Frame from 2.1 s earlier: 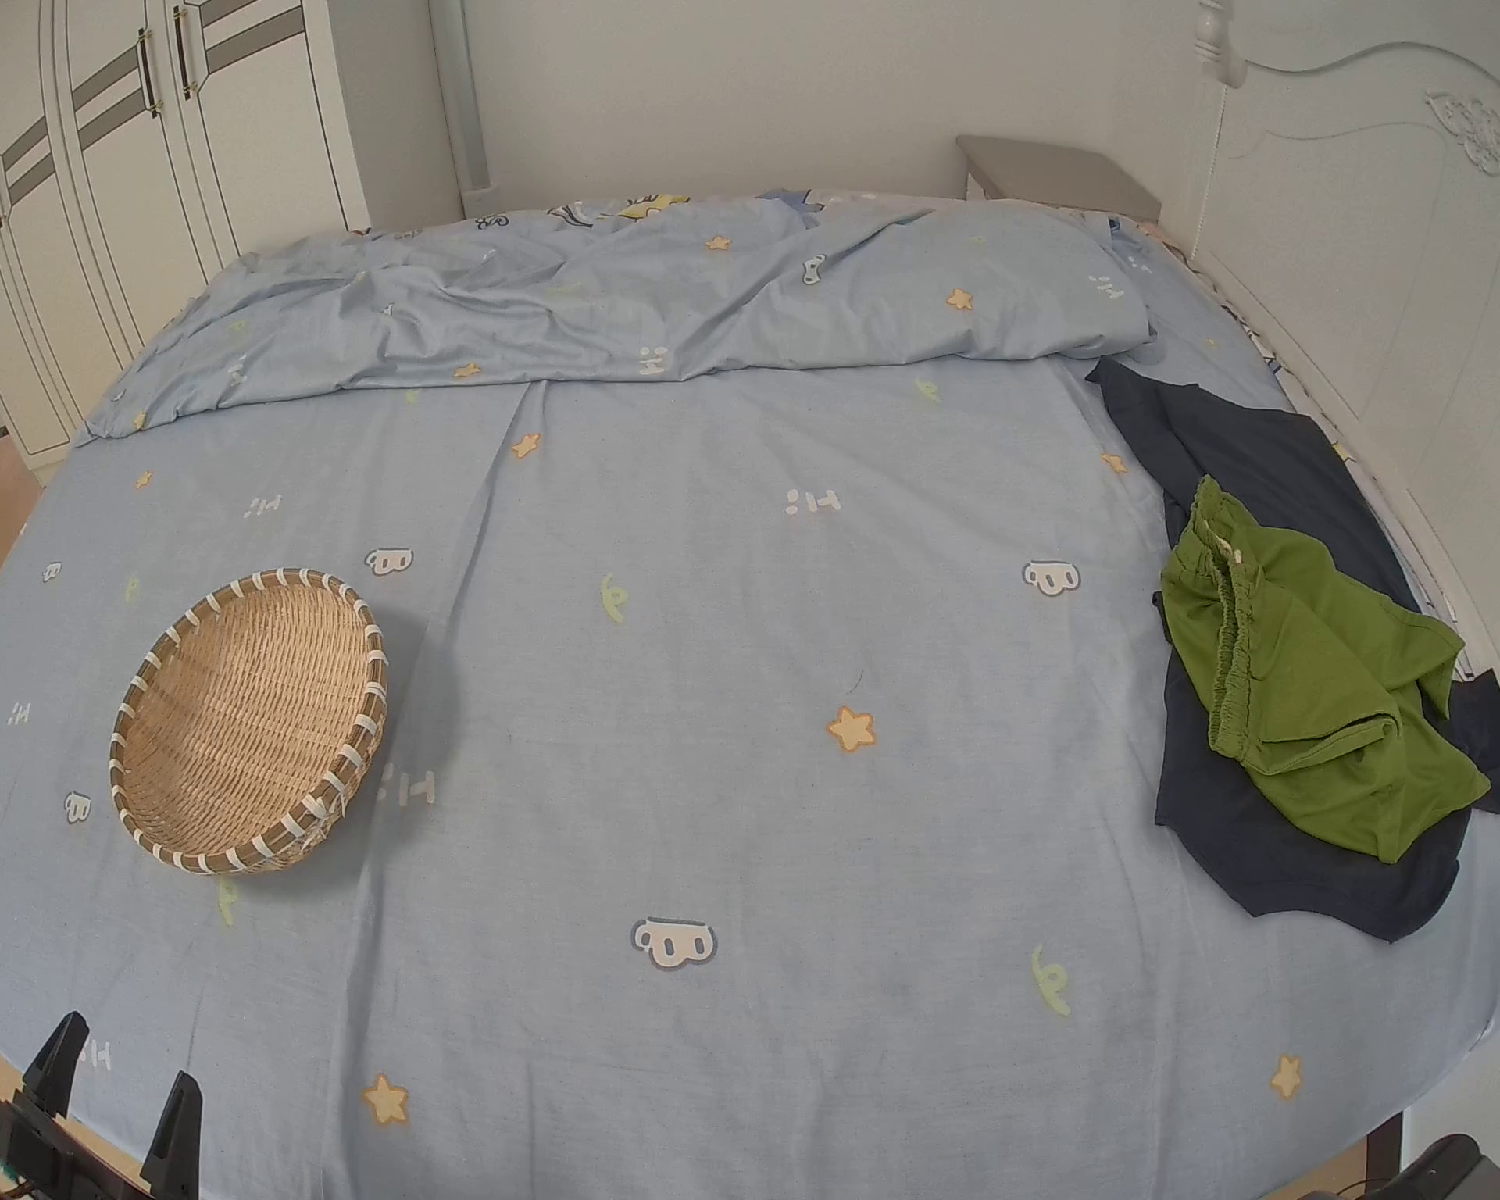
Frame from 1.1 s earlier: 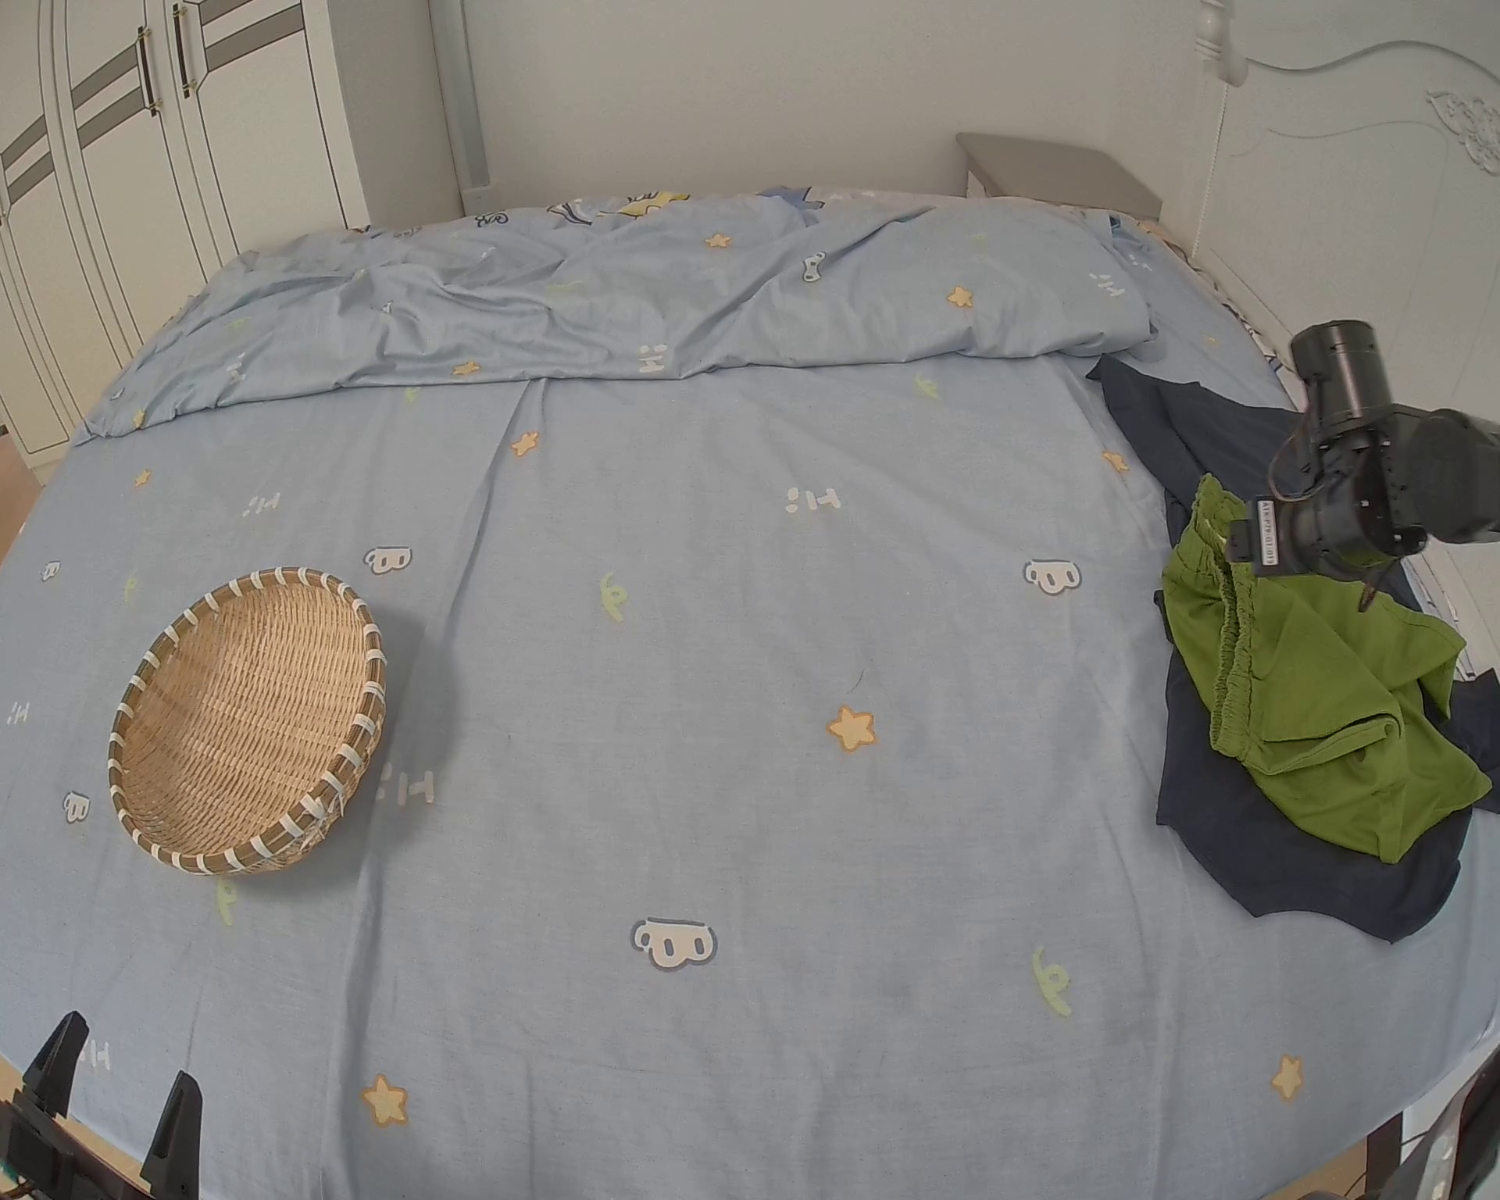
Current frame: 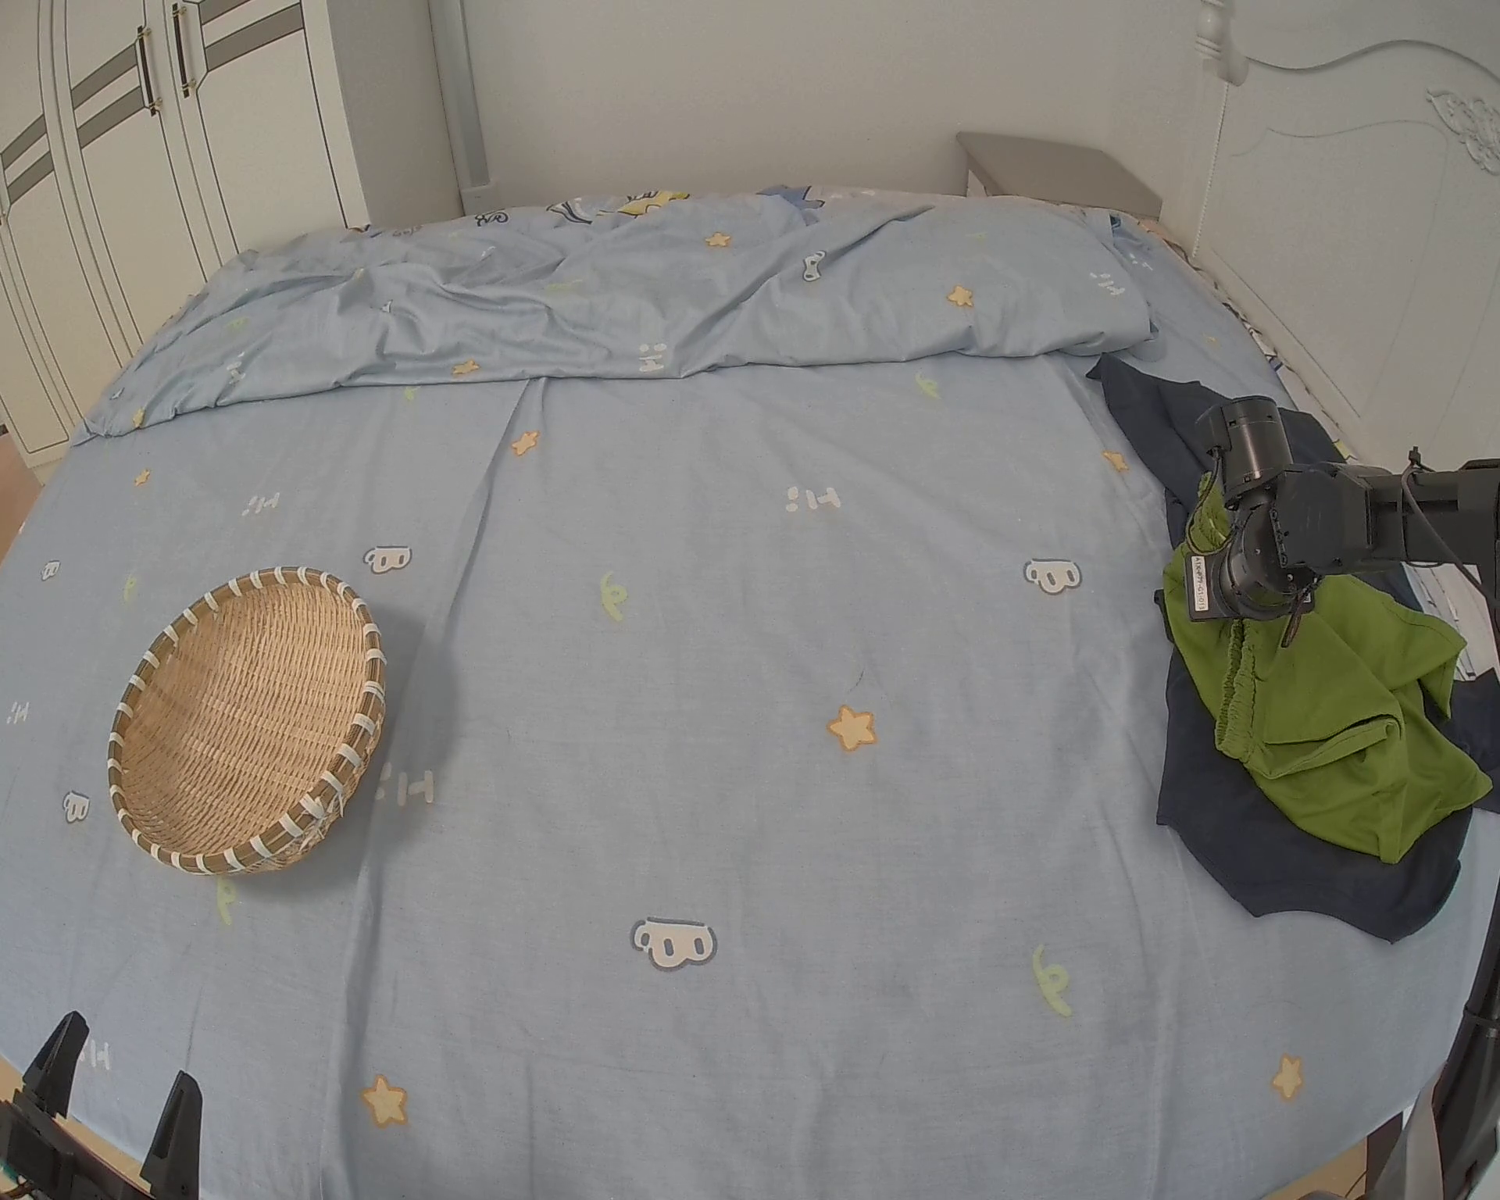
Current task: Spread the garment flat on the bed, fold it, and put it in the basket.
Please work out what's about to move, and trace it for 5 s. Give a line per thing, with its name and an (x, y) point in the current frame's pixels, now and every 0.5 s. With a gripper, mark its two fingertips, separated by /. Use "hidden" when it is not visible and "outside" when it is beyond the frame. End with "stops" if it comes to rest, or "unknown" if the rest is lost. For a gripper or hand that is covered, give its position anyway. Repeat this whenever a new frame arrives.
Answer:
green shorts: (1315, 682) (1312, 675) (1284, 703) (1142, 769) (999, 834) (909, 863) stops
robot's left gripper: (75, 1008)/(180, 1070) (75, 1008)/(180, 1070) (75, 1008)/(180, 1070) (75, 1008)/(180, 1070) (75, 1008)/(180, 1071) (76, 1008)/(181, 1071) outside/(29, 980) (156, 851)/(218, 886) (405, 970)/(489, 966) (490, 1012)/(574, 993) (565, 1010)/(587, 1002)
robot's right gripper: (1221, 602)/(1232, 601) (1214, 591)/(1225, 590) (1129, 606)/(1144, 609) (860, 624)/(882, 628) (648, 718)/(669, 719) (555, 810)/(729, 798) (611, 753)/(794, 759) (960, 640)/(1077, 706) (1143, 721)/(1212, 774) (1164, 739)/(1227, 787) (1158, 747)/(1223, 794)

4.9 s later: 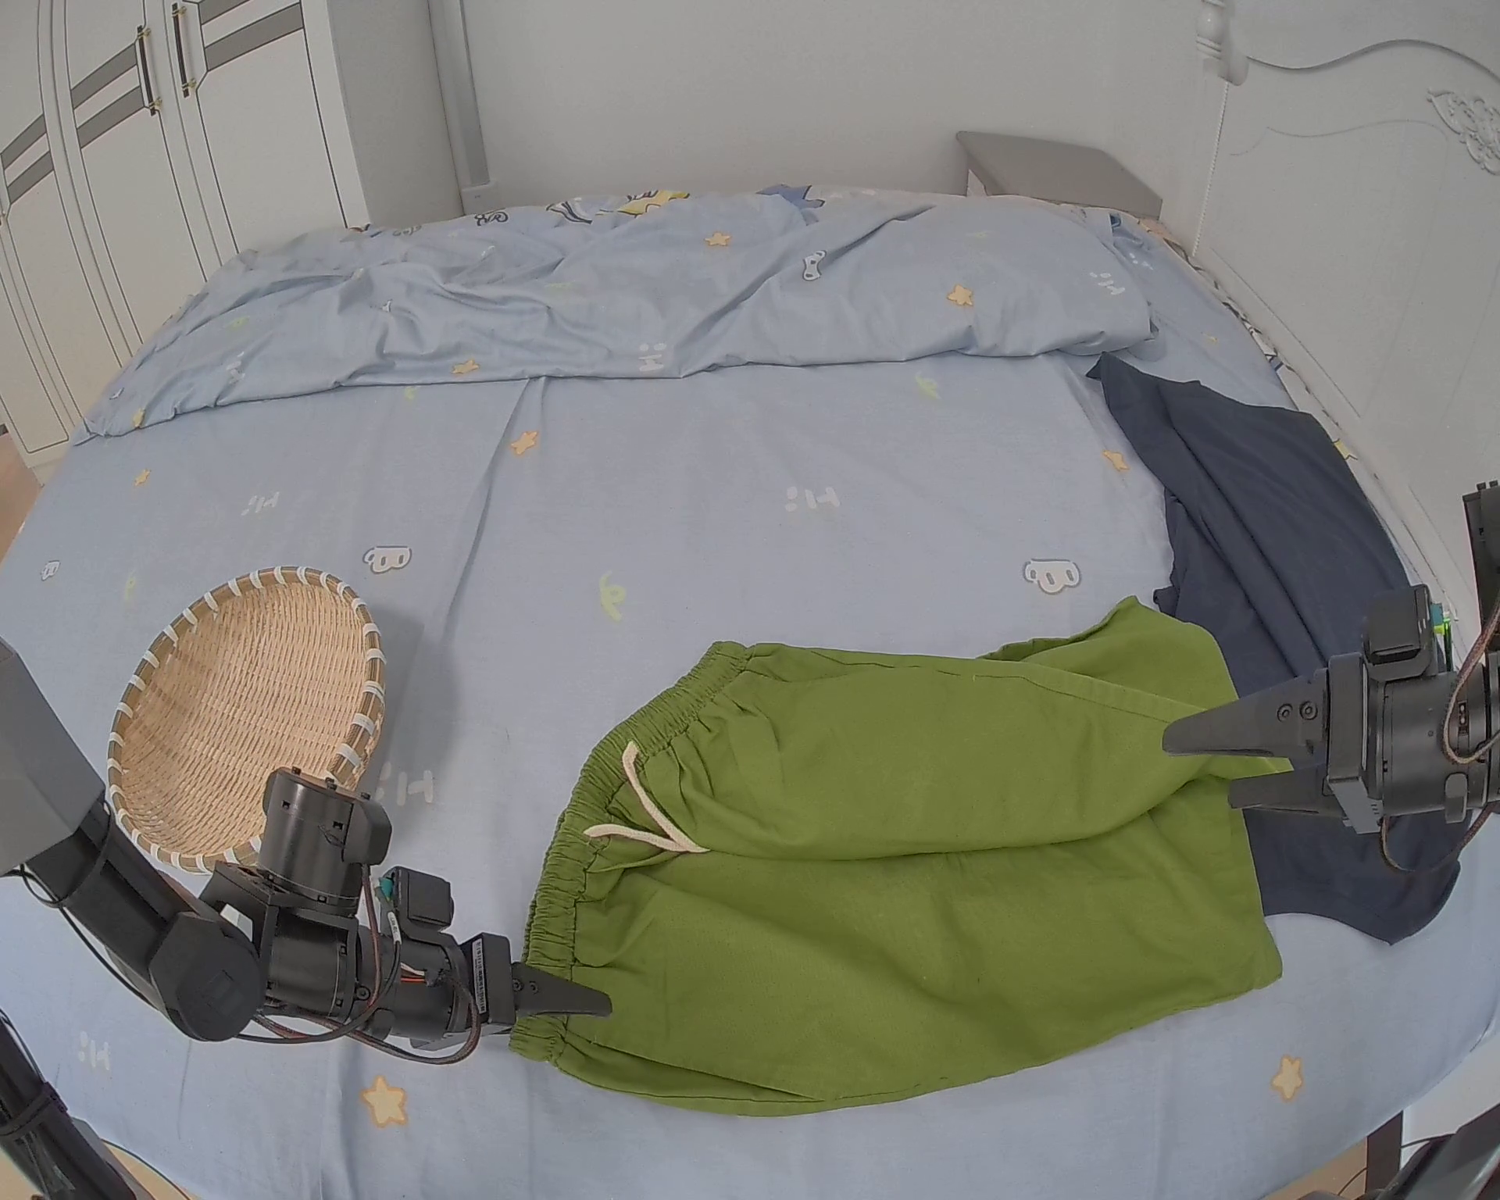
green shorts: (909, 863) (893, 863) (840, 878) (827, 881) (823, 881) (819, 886) (814, 912) (808, 938) (803, 959) stops
robot's left gripper: (546, 1013)/(601, 995) (528, 991)/(535, 986) (450, 991)/(454, 987) (431, 983)/(434, 979) (432, 986)/(435, 983) (433, 985)/(437, 982) (426, 979)/(429, 975) (410, 1068)/(413, 1065) (403, 1105)/(408, 1104) (397, 1113)/(416, 1108) (374, 1104)/(416, 1091)
robot's right gripper: (1161, 744)/(1225, 791) (1158, 819)/(1227, 855) (1201, 941)/(1255, 949) (1177, 1002)/(1224, 1021) (1131, 1023)/(1180, 1040) (1107, 1026)/(1157, 1040) (1152, 1033)/(1156, 1034) (1150, 1060)/(1155, 1061) (1149, 1105)/(1153, 1105) (1132, 1111)/(1165, 1111) (1138, 1086)/(1188, 1091)

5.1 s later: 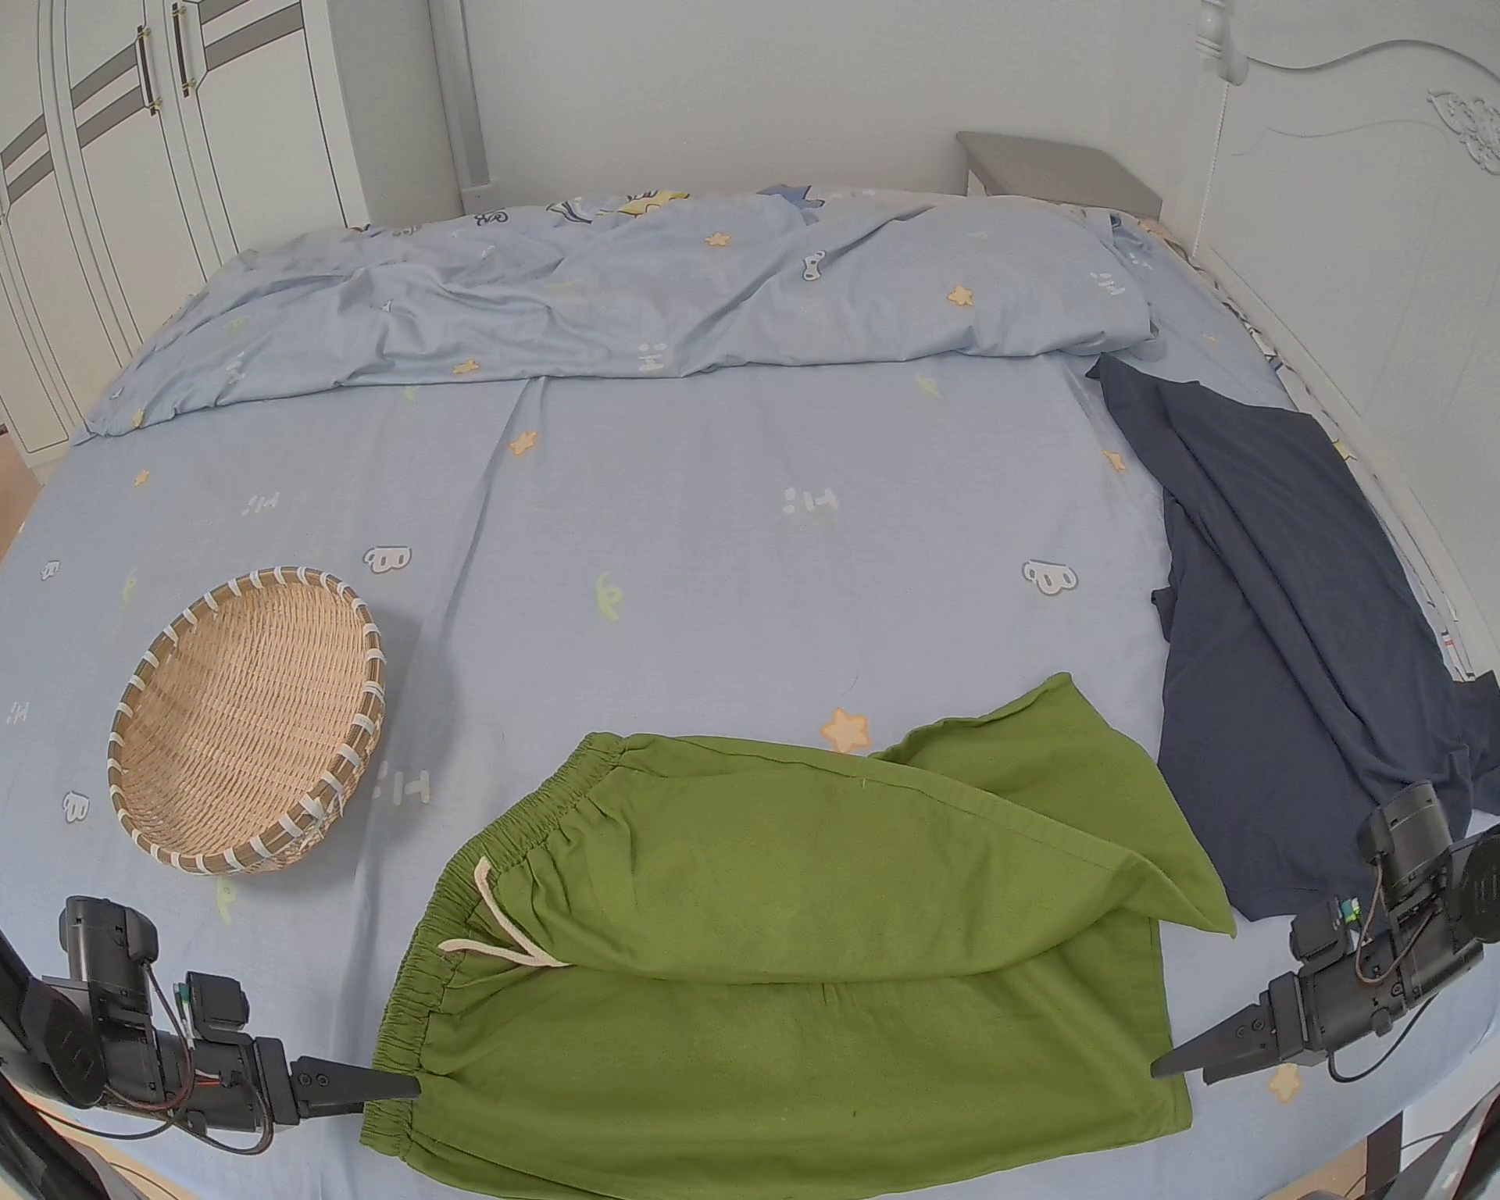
green shorts: (799, 961) (799, 961) (799, 961) (799, 961) (799, 961) (797, 958) (789, 947) (774, 931) stops
robot's left gripper: (366, 1094)/(408, 1079) (326, 862)/(377, 820) (432, 594)/(503, 533) (561, 691)/(641, 649) (566, 741)/(651, 712) (601, 756)/(610, 753) (549, 691)/(558, 688) (505, 658)/(513, 655) stops
robot's right gripper: (1149, 1073)/(1198, 1077) (1211, 921)/(1256, 917) (1226, 736)/(1265, 726) (1198, 717)/(1235, 695) (1188, 730)/(1226, 703) (1185, 733)/(1225, 706) (1185, 731)/(1225, 704) (1175, 718)/(1221, 701) (1183, 738)/(1237, 735) (1156, 758)/(1211, 749) (1163, 774)/(1167, 773)

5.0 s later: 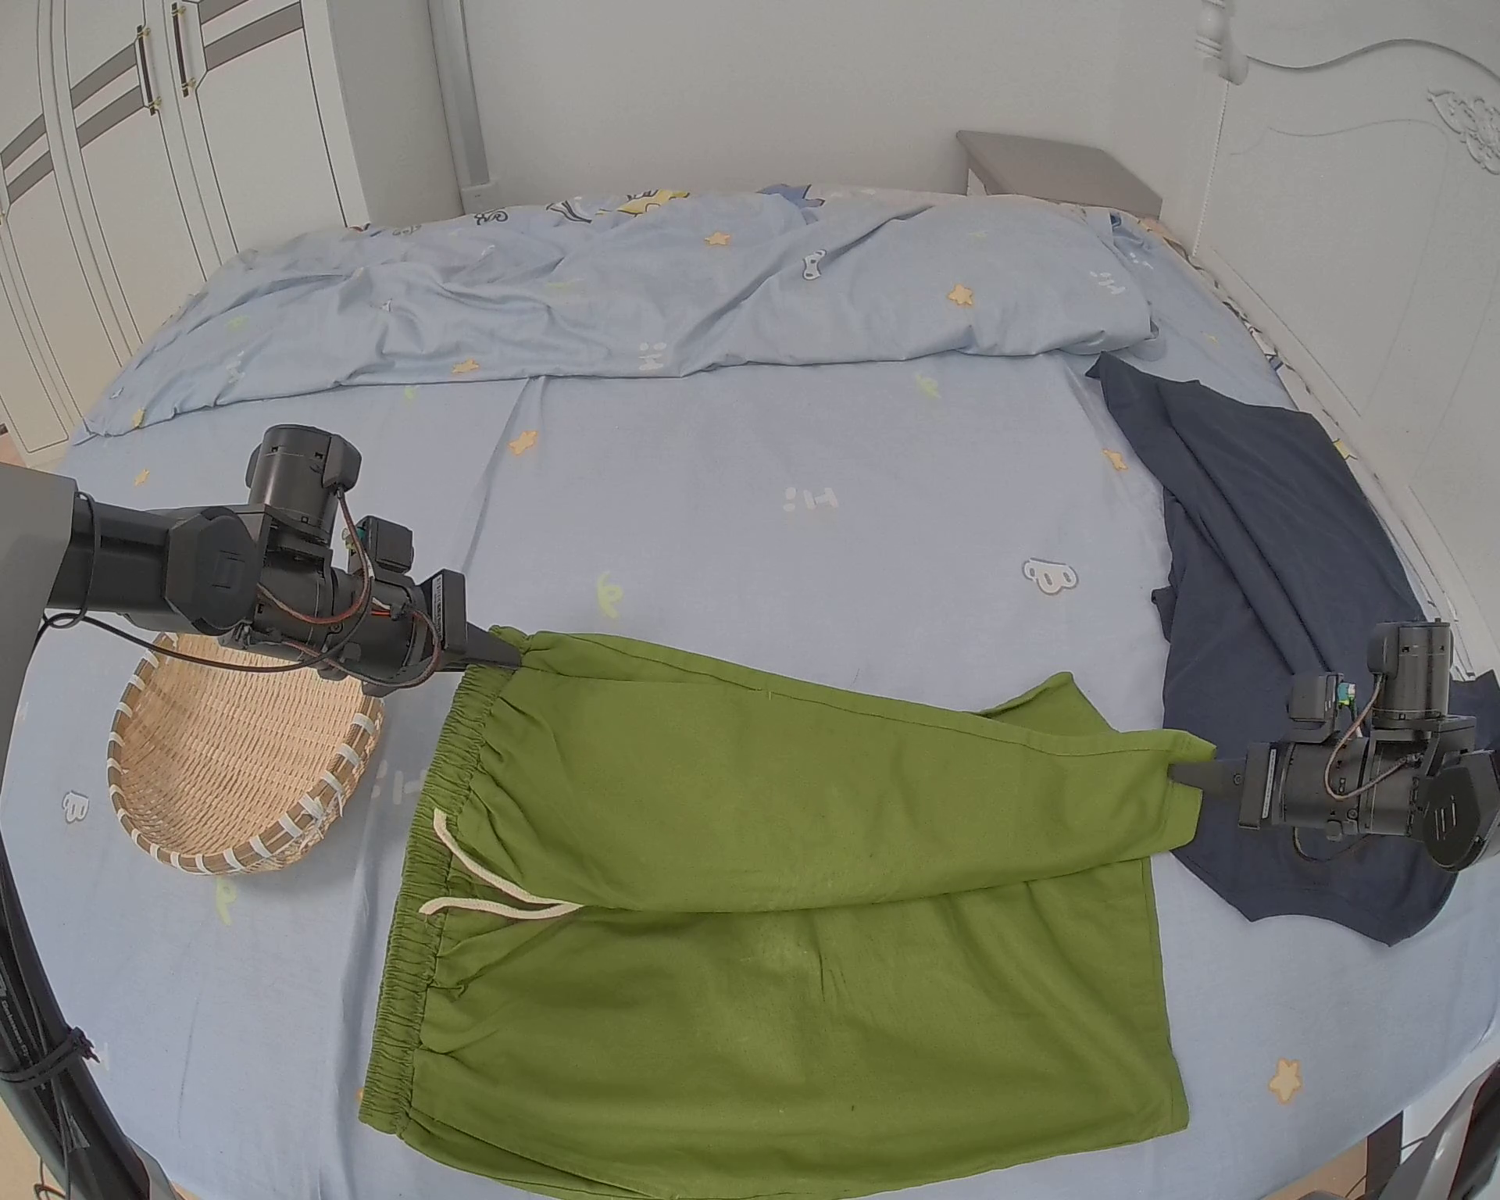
green shorts: (771, 926) (771, 914) (780, 883) (785, 863) (785, 849) (785, 834) (785, 824) (783, 824) (780, 832) stops
robot's left gripper: (499, 653)/(507, 649) (473, 651)/(482, 647) (431, 625)/(439, 621) (423, 609)/(431, 605) (418, 590)/(425, 586) (422, 565)/(429, 562) (434, 565)/(441, 562) (441, 559)/(448, 555) (445, 562)/(454, 557) (418, 551)/(489, 517) (401, 623)/(481, 587)
robot's right gripper: (1163, 774)/(1167, 773) (1146, 716)/(1150, 716) (1184, 689)/(1187, 688) (1208, 672)/(1210, 670) (1141, 578)/(1145, 578) (1088, 506)/(1092, 507) (1065, 496)/(1069, 497) (1059, 509)/(1064, 510) (1044, 524)/(1067, 526) (1015, 517)/(1088, 525) (1077, 584)/(1152, 602)

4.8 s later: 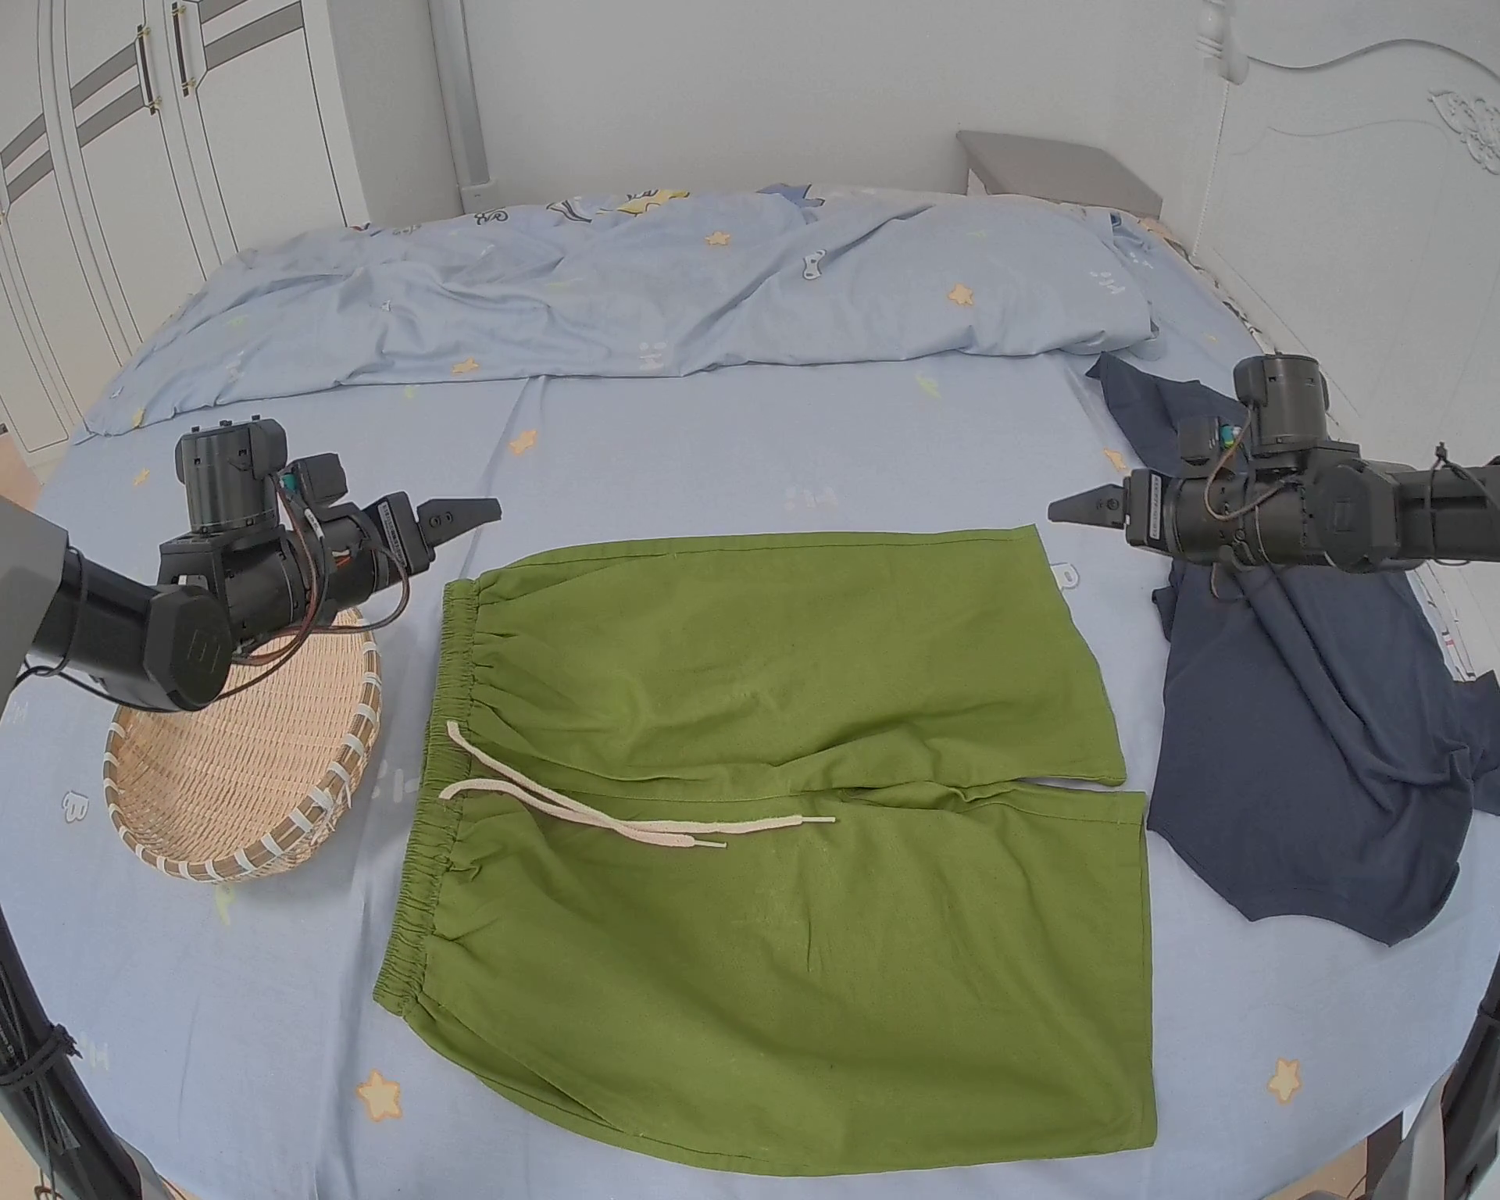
robot's left gripper: (410, 542)/(487, 506) (385, 823)/(461, 789) (398, 1050)/(457, 1032) (387, 1040)/(449, 1018) (389, 991)/(445, 962) (408, 970)/(424, 957) (405, 1020)/(410, 1017) (385, 1036)/(391, 1035) stops
robot's right gripper: (1048, 519)/(1121, 536) (1125, 735)/(1197, 749) (1209, 842)/(1265, 845) (1213, 856)/(1269, 852) (1211, 864)/(1268, 857) (1202, 870)/(1260, 862) (1186, 991)/(1244, 972) (1141, 1061)/(1196, 1038) (1096, 1125)/(1147, 1095) (1068, 1159)/(1118, 1123) (1078, 1151)/(1096, 1140)

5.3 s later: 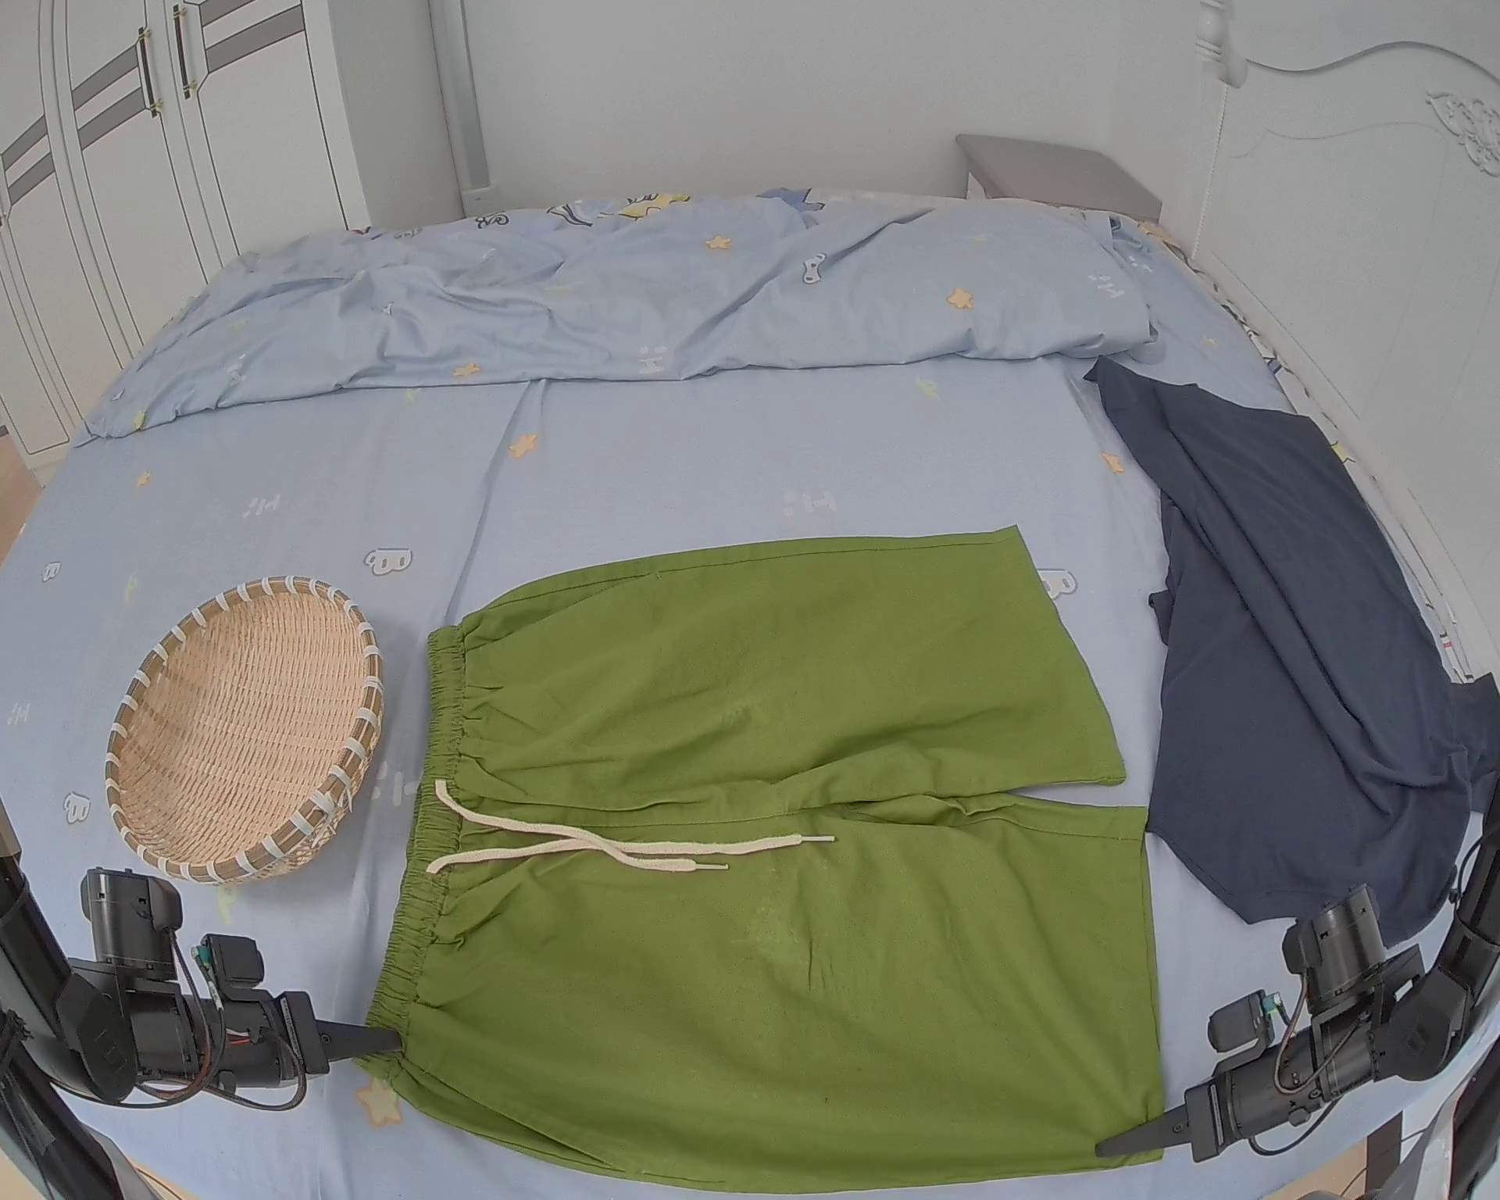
green shorts: (773, 870) (778, 870) (786, 806) (791, 738) (794, 695) (791, 671) (783, 670) (776, 677) stops
robot's left gripper: (382, 1035)/(387, 1033) (385, 1038)/(390, 1035) (386, 910)/(390, 903) (379, 685)/(385, 675) (412, 626)/(418, 616) (405, 626)/(412, 617) (396, 615)/(402, 606) (387, 625)/(411, 588) (421, 638)/(485, 543) (469, 569)/(524, 472) (455, 616)/(505, 523)
robot's right gripper: (1094, 1154)/(1098, 1152) (1124, 1128)/(1127, 1126) (1146, 938)/(1149, 937) (1145, 694)/(1148, 695) (1099, 550)/(1103, 553) (1068, 486)/(1072, 490) (1050, 501)/(1055, 504) (1035, 511)/(1056, 524) (1010, 533)/(1068, 571) (1022, 545)/(1082, 585) (1068, 583)/(1124, 619)

